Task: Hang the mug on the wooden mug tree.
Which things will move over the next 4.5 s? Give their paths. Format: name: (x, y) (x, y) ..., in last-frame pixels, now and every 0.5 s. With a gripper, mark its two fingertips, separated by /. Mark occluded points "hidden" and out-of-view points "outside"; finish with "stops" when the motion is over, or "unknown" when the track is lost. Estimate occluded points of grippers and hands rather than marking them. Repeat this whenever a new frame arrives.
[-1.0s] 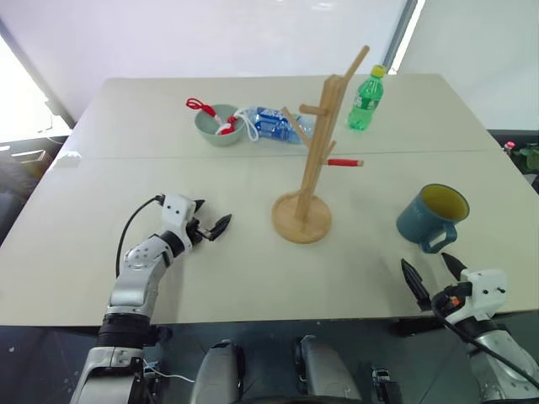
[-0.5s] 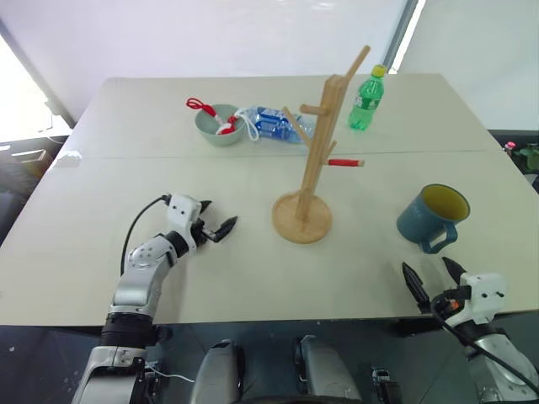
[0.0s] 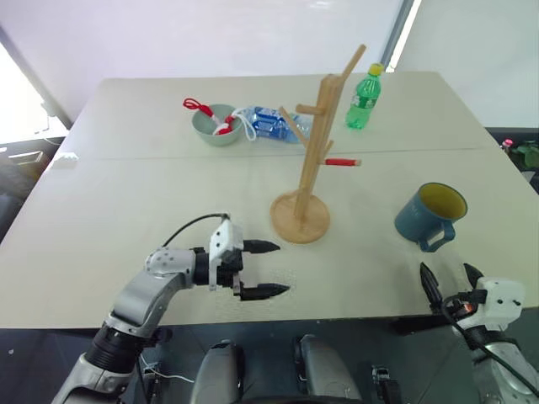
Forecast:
blue mug with yellow interior: (433, 217) (435, 217) (437, 217) (438, 217) (394, 242) (358, 224) (344, 194) (324, 189) (318, 195) (322, 196)
left gripper: (280, 247)/(291, 288) (294, 247)/(302, 290) (302, 244)/(311, 288) (303, 242)/(312, 285) (294, 239)/(304, 280) (271, 218)/(284, 255) (250, 193)/(264, 226) (251, 181)/(266, 218) (252, 176)/(268, 214) (204, 190)/(229, 209)
right gripper: (421, 262)/(464, 263) (432, 251)/(477, 257) (445, 241)/(492, 251) (438, 241)/(451, 237) (420, 231)/(428, 225) (378, 199)/(384, 190) (364, 167)/(370, 158) (343, 163)/(346, 154) (333, 169)/(348, 130) (363, 197)/(388, 177)

